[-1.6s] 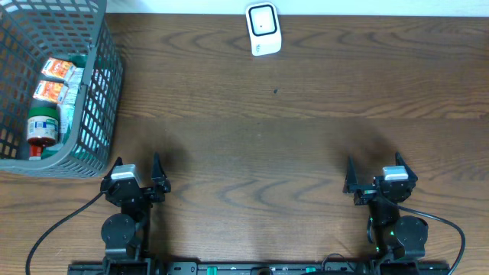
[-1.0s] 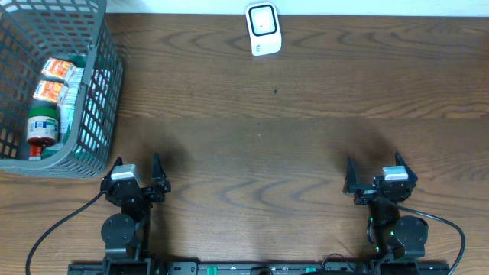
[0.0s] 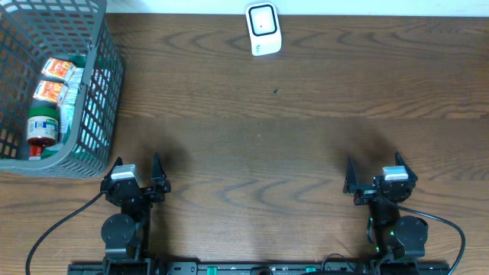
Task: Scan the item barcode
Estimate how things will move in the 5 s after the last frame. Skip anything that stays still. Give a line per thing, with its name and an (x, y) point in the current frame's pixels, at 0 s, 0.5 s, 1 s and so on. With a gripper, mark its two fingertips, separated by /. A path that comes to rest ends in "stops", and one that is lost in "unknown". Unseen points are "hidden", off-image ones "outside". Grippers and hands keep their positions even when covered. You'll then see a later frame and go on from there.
left gripper: (119, 157)/(157, 152) (128, 156)/(164, 153) (137, 154)/(172, 155) (120, 150)/(165, 149) (79, 103)/(132, 99) (45, 40)/(91, 42) (33, 44)/(71, 52) (21, 59)/(54, 76) (13, 71)/(42, 97) (23, 76)/(52, 103) (8, 70)/(35, 90)

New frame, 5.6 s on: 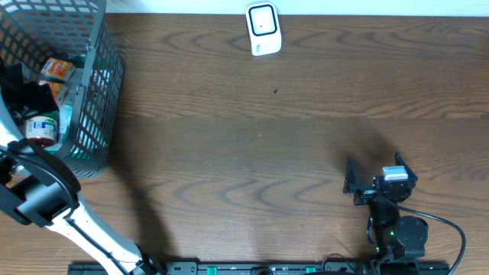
jar with green lid: (41, 127) (41, 127) (44, 128) (46, 128) (48, 128) hidden hidden hidden (243, 124) (252, 131) (264, 140)
left gripper: (27, 82)/(55, 105) (28, 107)/(60, 115) (30, 114)/(62, 120) (32, 121)/(64, 125) (33, 122)/(64, 126) (7, 93)/(32, 99) (61, 95)/(87, 102) (137, 108)/(166, 115) (212, 120)/(245, 127) (238, 129)/(270, 137) (251, 137)/(282, 145)

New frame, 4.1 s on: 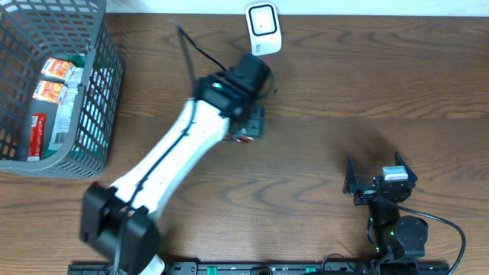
jar with green lid: (243, 124) (255, 133) (266, 142) (278, 151) stops
left gripper: (228, 122)/(261, 130) (240, 130)/(273, 138) (253, 139)/(284, 147) (266, 147)/(296, 155) (249, 124)/(281, 133) (233, 102)/(266, 111) (125, 92)/(154, 91) (30, 92)/(55, 79) (52, 107)/(73, 90) (60, 111)/(79, 94) (64, 117)/(80, 103)

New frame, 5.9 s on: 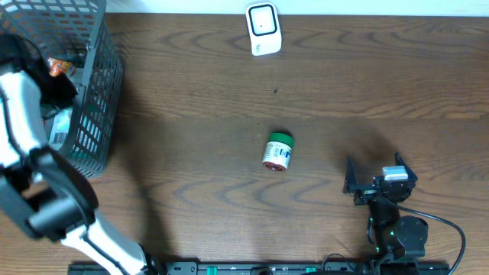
light teal wipes packet: (70, 111) (23, 88) (128, 99) (212, 125) (224, 132) (235, 140) (239, 144) stops
left gripper: (60, 103)/(75, 95) (15, 95)/(32, 84) (118, 105)/(130, 90) (209, 124)/(217, 113) (222, 122)/(229, 112) (234, 121)/(242, 112) (234, 127)/(244, 118) (232, 137)/(244, 127) (233, 139)/(250, 131) (228, 138)/(248, 135) (229, 143)/(250, 145)

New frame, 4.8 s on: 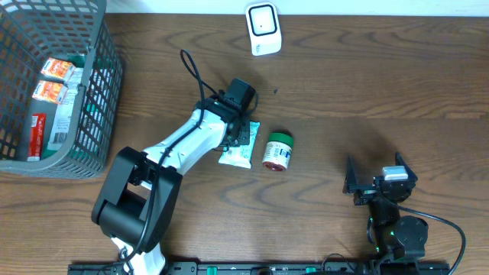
light teal wipes packet: (239, 144) (239, 144) (239, 144) (239, 144) (239, 144) (241, 144) (248, 145) stops
left gripper: (227, 141)/(248, 142) (231, 147)/(253, 148) (229, 142)/(250, 144) (236, 144)/(256, 147) (222, 133)/(241, 134) (219, 139)/(233, 137) (229, 144)/(242, 142) (226, 143)/(239, 140) (149, 74)/(175, 74) (60, 65)/(84, 52) (60, 72)/(83, 54)

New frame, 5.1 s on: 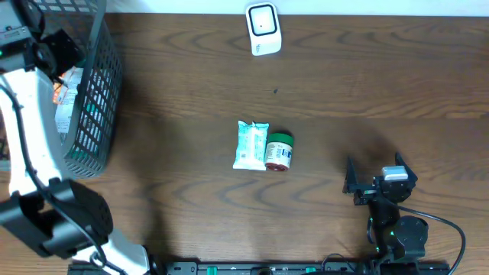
small orange box: (50, 92) (50, 92) (50, 92) (50, 92) (50, 92) (51, 92) (52, 92) (39, 82) hidden hidden hidden
left gripper: (60, 73)/(83, 55) (58, 81)/(78, 63) (45, 86)/(63, 66) (40, 94)/(54, 72) (47, 101)/(58, 80) (49, 102)/(58, 82) (50, 102)/(58, 82) (36, 93)/(44, 73) (73, 98)/(84, 78) (150, 115)/(166, 96) (197, 126)/(215, 107)

